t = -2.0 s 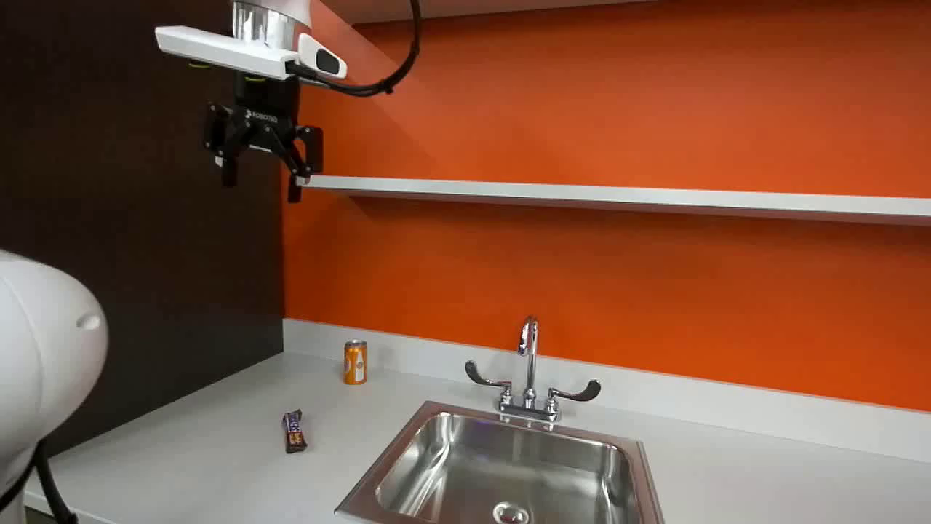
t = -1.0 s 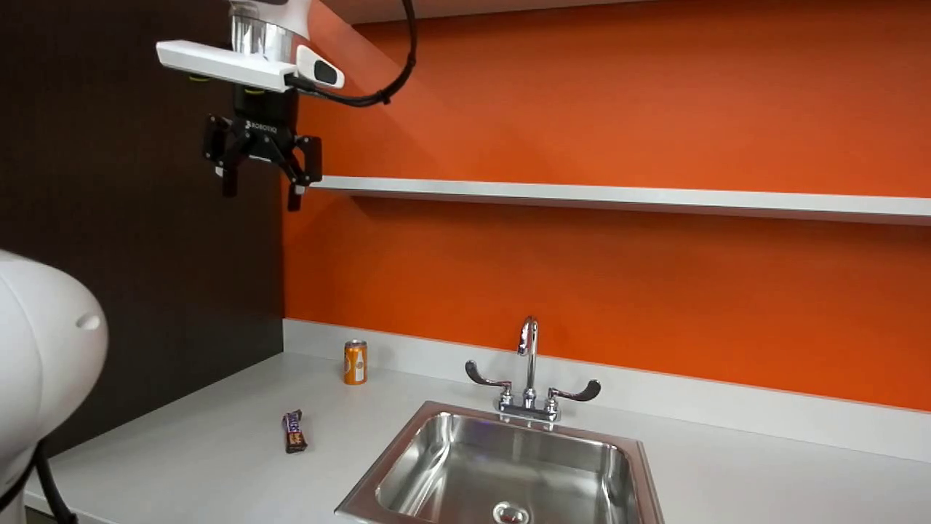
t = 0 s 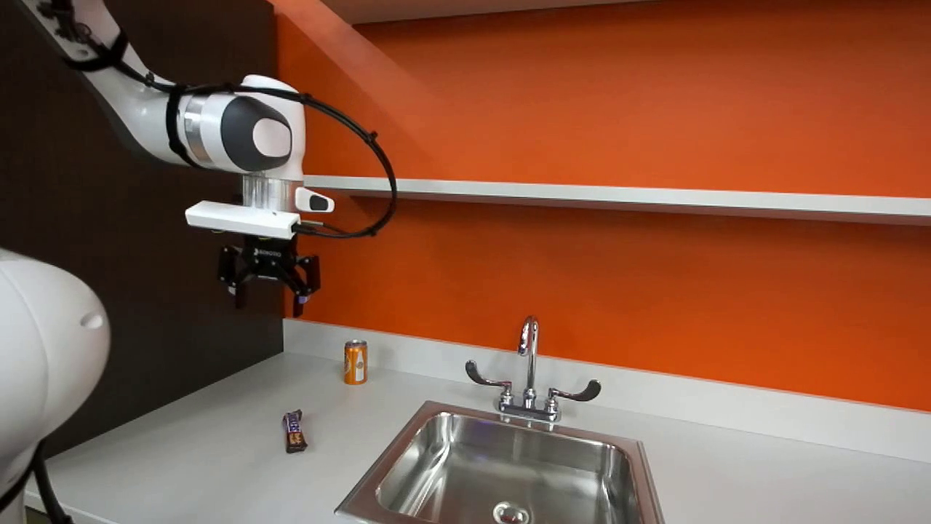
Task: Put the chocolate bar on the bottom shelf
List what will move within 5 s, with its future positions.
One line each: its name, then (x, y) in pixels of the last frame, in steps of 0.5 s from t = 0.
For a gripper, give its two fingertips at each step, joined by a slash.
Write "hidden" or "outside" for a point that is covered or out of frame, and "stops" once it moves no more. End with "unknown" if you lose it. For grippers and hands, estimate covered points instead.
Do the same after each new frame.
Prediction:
gripper: (298, 315)/(244, 309) (296, 354)/(243, 351) (300, 384)/(249, 381) (307, 400)/(258, 399) (310, 412)/(261, 412) (315, 417)/(268, 418) (320, 422)/(273, 426) (320, 425)/(273, 430) (312, 432)/(283, 435) (305, 433)/(296, 434) (308, 421)/(300, 422)

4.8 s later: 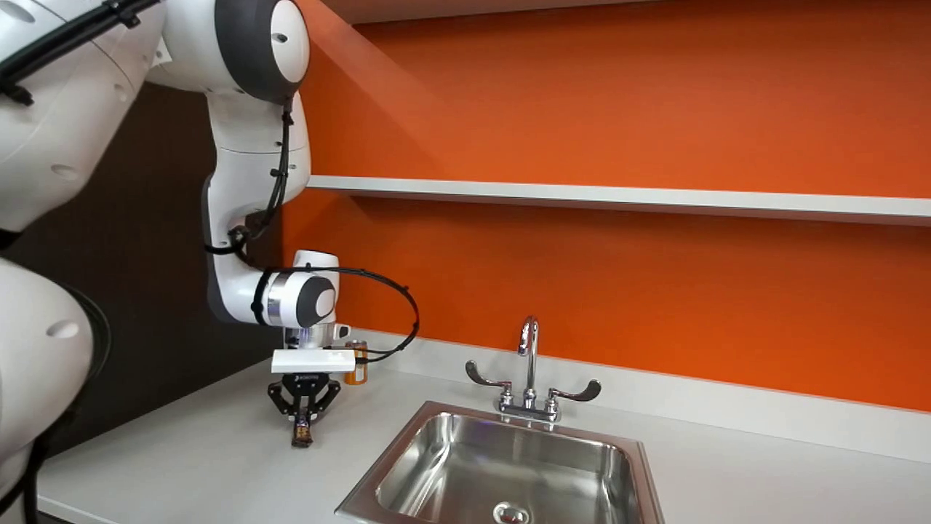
brown wrapped chocolate bar: (303, 425) (298, 406) (292, 384) (287, 313) (281, 223) (297, 180) (321, 156) (346, 147) (362, 158) (371, 167) (375, 172)
gripper: (306, 430)/(297, 431) (309, 408)/(300, 409) (299, 388)/(289, 388) (297, 321)/(287, 321) (289, 224)/(280, 224) (296, 162)/(287, 162) (327, 137)/(319, 137) (353, 150)/(346, 150) (370, 163)/(363, 163) (379, 173)/(373, 173) (388, 175)/(373, 176)

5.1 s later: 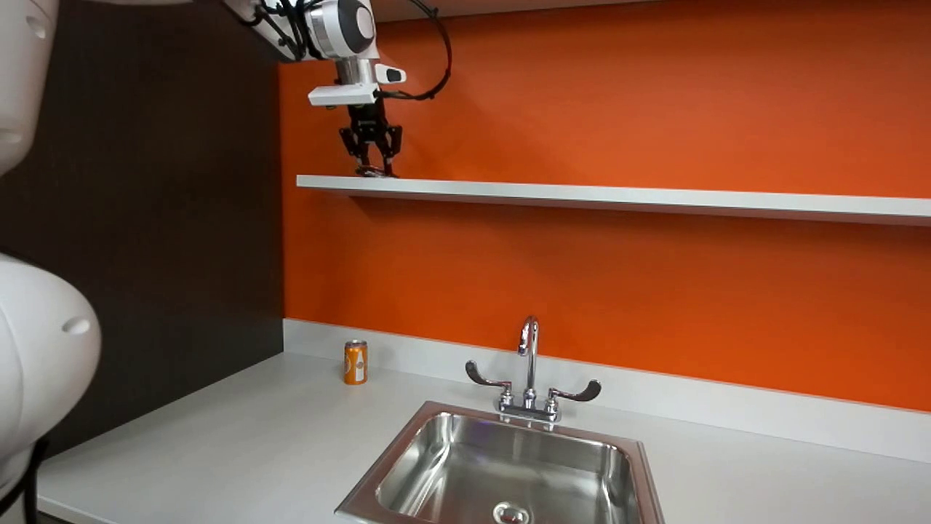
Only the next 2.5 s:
gripper: (391, 173)/(370, 174) (394, 152)/(359, 153) (375, 139)/(337, 139) (344, 142)/(300, 140) (327, 169)/(279, 166) (314, 208)/(263, 203)

